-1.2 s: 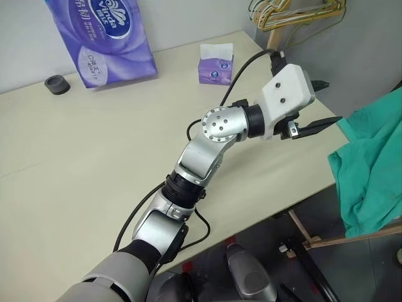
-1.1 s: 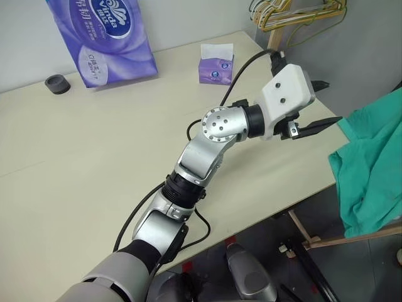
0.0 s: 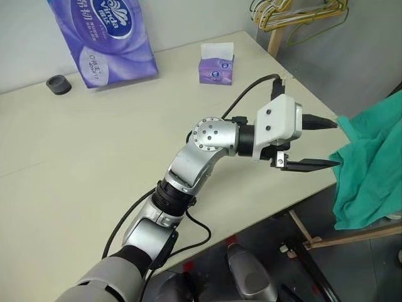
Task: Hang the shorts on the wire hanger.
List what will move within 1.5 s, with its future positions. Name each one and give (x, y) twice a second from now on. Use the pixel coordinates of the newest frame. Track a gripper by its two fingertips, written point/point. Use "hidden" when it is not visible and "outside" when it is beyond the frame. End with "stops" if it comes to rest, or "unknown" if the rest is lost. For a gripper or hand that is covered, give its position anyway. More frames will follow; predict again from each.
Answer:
green shorts: (372, 163) (375, 174) (387, 227) (390, 252)
left gripper: (338, 125)/(341, 164) (239, 110)/(251, 130) (150, 137)/(175, 141) (140, 139)/(167, 140)
right gripper: outside (303, 111)/(344, 102) (252, 129)/(278, 119) (245, 139)/(268, 130)

